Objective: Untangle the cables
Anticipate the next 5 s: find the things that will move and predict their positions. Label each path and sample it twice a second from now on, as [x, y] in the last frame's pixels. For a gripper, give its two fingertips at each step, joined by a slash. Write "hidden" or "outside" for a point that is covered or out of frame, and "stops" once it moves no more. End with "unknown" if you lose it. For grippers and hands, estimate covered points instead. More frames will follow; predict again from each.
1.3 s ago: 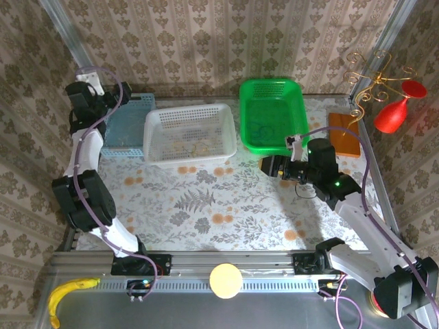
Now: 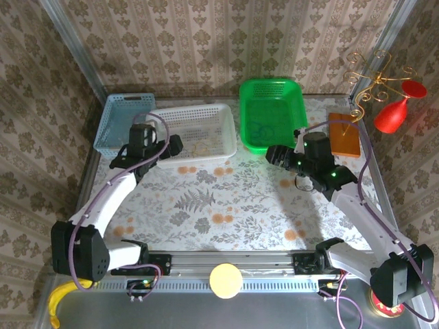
white plastic basket: [191, 134] [193, 132] [196, 130] [198, 129] [199, 131] [198, 134] [198, 134] [198, 134] [199, 133] [200, 131] [201, 129]
thin yellow cable: [195, 147] [198, 145] [201, 143] [203, 142] [203, 144] [202, 146] [202, 147] [202, 147] [203, 145] [203, 143] [204, 141]
robot's left gripper: [154, 148]/[176, 141] [148, 150]/[169, 140] [163, 139]/[183, 130] [175, 130]/[194, 121] [192, 144]/[209, 136] [178, 151]/[194, 141] [140, 133]/[162, 124] [121, 160]/[147, 154] [124, 167]/[149, 164] [130, 159]/[154, 158] [132, 156]/[155, 156]
robot's right gripper: [268, 152]/[284, 156] [269, 144]/[285, 151] [268, 138]/[284, 145] [264, 140]/[279, 148] [263, 140]/[279, 147] [262, 144]/[277, 151] [261, 139]/[283, 148] [267, 153]/[290, 157] [279, 154]/[304, 154] [295, 164]/[320, 165] [291, 157]/[315, 156]

